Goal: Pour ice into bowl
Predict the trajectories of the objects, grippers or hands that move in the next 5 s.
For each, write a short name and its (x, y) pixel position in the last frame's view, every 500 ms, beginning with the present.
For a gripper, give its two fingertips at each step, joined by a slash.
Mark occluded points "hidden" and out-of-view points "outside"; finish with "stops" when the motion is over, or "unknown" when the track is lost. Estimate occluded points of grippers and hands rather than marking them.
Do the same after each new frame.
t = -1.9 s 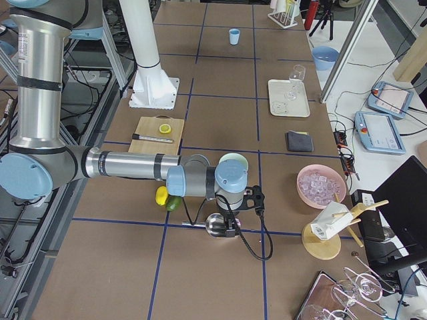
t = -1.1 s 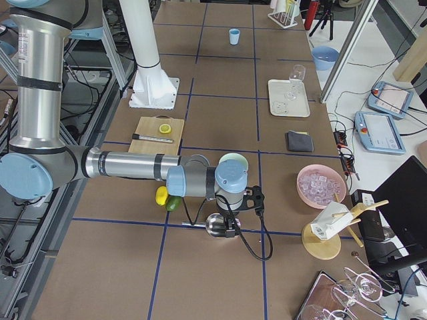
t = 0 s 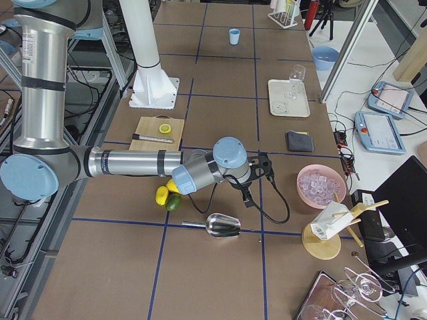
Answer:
light green bowl: hidden hidden (234, 167) (234, 165) (234, 162) (240, 140) (241, 107) (237, 84) (236, 81) (234, 77) (234, 75)
robot's right gripper: (243, 179)/(250, 200) (235, 165)/(244, 183) (231, 162)/(238, 178) (230, 169)/(236, 184) (234, 171)/(236, 177) (245, 151)/(246, 152) (246, 110)/(246, 111) (237, 84)/(237, 85) (235, 78)/(235, 78) (236, 79)/(236, 83) (248, 71)/(249, 82)

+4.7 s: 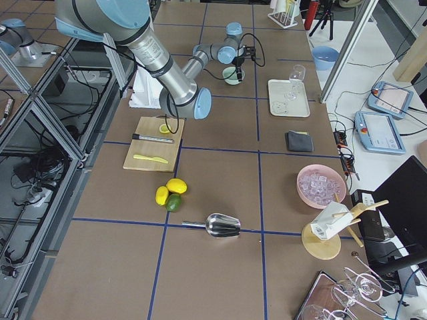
robot's left gripper: outside outside outside outside outside (247, 10)/(242, 15) (236, 21)/(234, 27) (230, 28)/(228, 34) (229, 30)/(228, 37) (230, 34)/(229, 41) (235, 31)/(235, 38)
robot's right gripper: (239, 75)/(240, 81) (255, 79)/(259, 90) (274, 120)/(285, 134) (268, 170)/(281, 187) (254, 178)/(266, 197) (250, 181)/(262, 200) (249, 182)/(261, 202) (248, 184)/(259, 203) stops

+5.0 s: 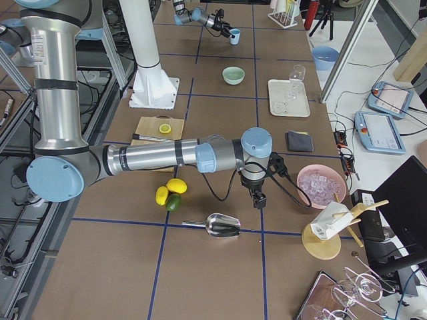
light blue cup: (234, 37) (235, 36) (235, 36) (236, 36) (237, 34) (238, 33) (240, 43) (240, 49) (239, 55) stops
robot's left gripper: (235, 31)/(235, 38) (237, 34)/(238, 40) (237, 36)/(238, 42) (238, 38)/(239, 43) (240, 36)/(240, 41) (243, 33)/(241, 40) (247, 44)/(244, 52) (249, 49)/(244, 59) (248, 52)/(243, 61) (247, 52)/(243, 60) (245, 54)/(241, 60)
robot's right gripper: (245, 185)/(256, 205) (245, 185)/(256, 205) (246, 185)/(257, 205) (246, 185)/(257, 205) (246, 186)/(257, 206) (243, 188)/(253, 209) (235, 196)/(244, 218) (233, 199)/(241, 222) stops

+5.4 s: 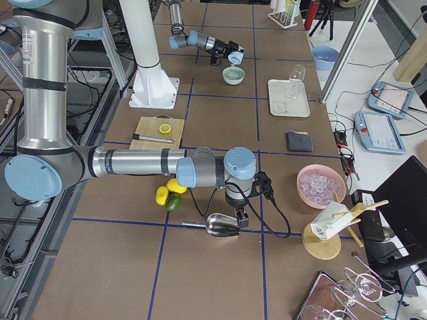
light blue cup: (236, 57) (235, 57) (235, 57) (232, 52) (229, 47) (226, 44) (228, 46) (229, 48) (233, 41) (238, 32) (239, 29)
robot's left gripper: (244, 54)/(241, 59) (243, 55)/(240, 59) (243, 54)/(240, 59) (242, 45)/(239, 54) (236, 46)/(232, 55) (234, 47)/(230, 52) (229, 53)/(224, 51) (233, 55)/(230, 56) (243, 39)/(241, 42) (243, 32)/(243, 36) (243, 29)/(243, 34)

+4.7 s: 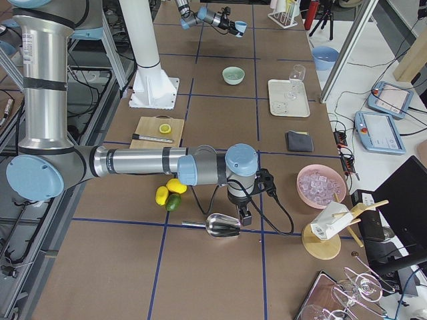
light blue cup: (240, 29) (239, 29) (237, 32) (234, 36) stops
robot's left gripper: (243, 31)/(243, 35) (242, 30)/(243, 35) (239, 35)/(239, 40) (236, 36)/(236, 42) (236, 33)/(235, 39) (238, 25)/(235, 33) (248, 11)/(243, 20) outside outside outside outside
robot's right gripper: (235, 199)/(243, 221) (236, 198)/(244, 220) (237, 198)/(245, 220) (237, 198)/(245, 220) (238, 197)/(246, 220) (238, 197)/(246, 220) (240, 195)/(248, 217) (242, 190)/(250, 212) (245, 180)/(253, 202) (245, 150)/(256, 169) (245, 103)/(254, 119)

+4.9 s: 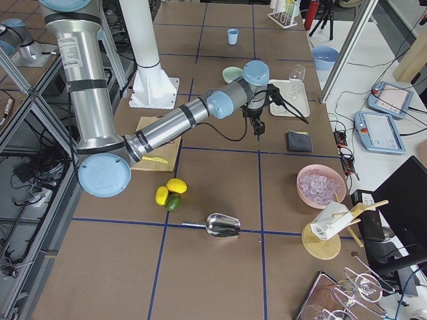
light green bowl: (234, 75) (234, 75) (234, 75) (234, 76) (239, 78) (244, 80) (245, 91) (240, 123) (234, 156) hidden hidden
robot's right gripper: (246, 117)/(256, 134) (241, 79)/(246, 92) (240, 69)/(241, 81) (237, 77)/(238, 87) (234, 83)/(234, 86) (240, 81)/(240, 81) (250, 97)/(250, 98) (249, 138)/(250, 139) (239, 166)/(239, 166) (236, 172)/(238, 176) (246, 176)/(253, 194)

